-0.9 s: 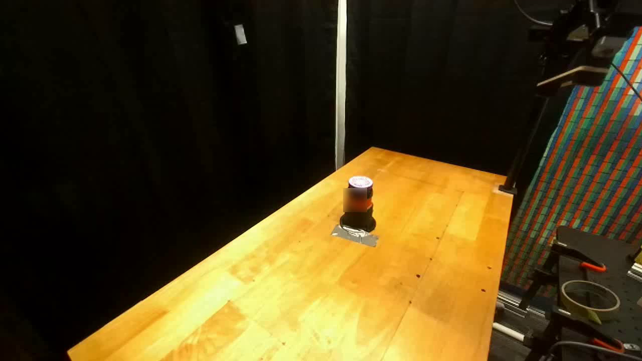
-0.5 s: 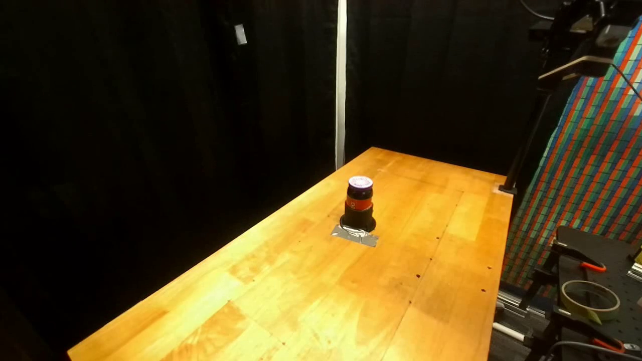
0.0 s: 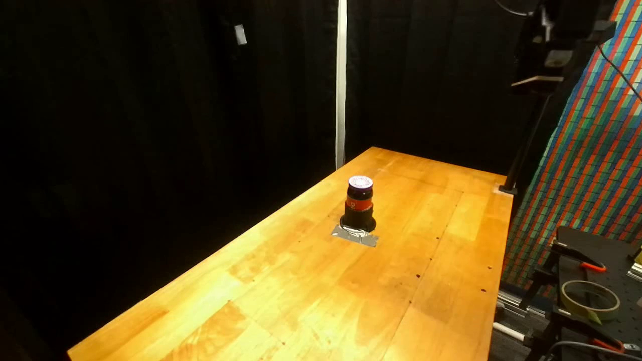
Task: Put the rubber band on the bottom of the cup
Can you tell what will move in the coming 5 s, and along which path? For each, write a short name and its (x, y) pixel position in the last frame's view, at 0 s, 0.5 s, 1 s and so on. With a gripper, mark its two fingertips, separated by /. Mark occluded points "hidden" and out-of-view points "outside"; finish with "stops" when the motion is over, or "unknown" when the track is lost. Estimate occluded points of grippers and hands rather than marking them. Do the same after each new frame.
thin white rubber band: (537, 80) (425, 111) (372, 138) (350, 161) (348, 175) (352, 181) (360, 183) (364, 188) (366, 194) stops
gripper: (517, 93)/(539, 91) (431, 113)/(419, 120) (382, 137)/(363, 147) (361, 159)/(341, 169) (359, 174)/(340, 185) (363, 178)/(344, 189) (372, 183)/(351, 192) (379, 188)/(358, 197) (382, 203)/(367, 210) (380, 205)/(376, 207) (371, 203)/(371, 203)

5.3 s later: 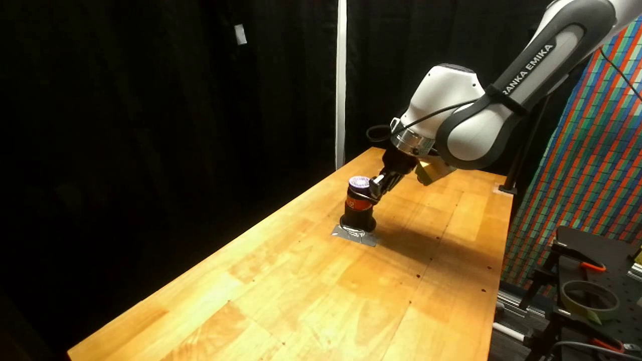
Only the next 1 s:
gripper: (372, 203)/(372, 203) (380, 203)/(380, 203) (382, 193)/(381, 193)

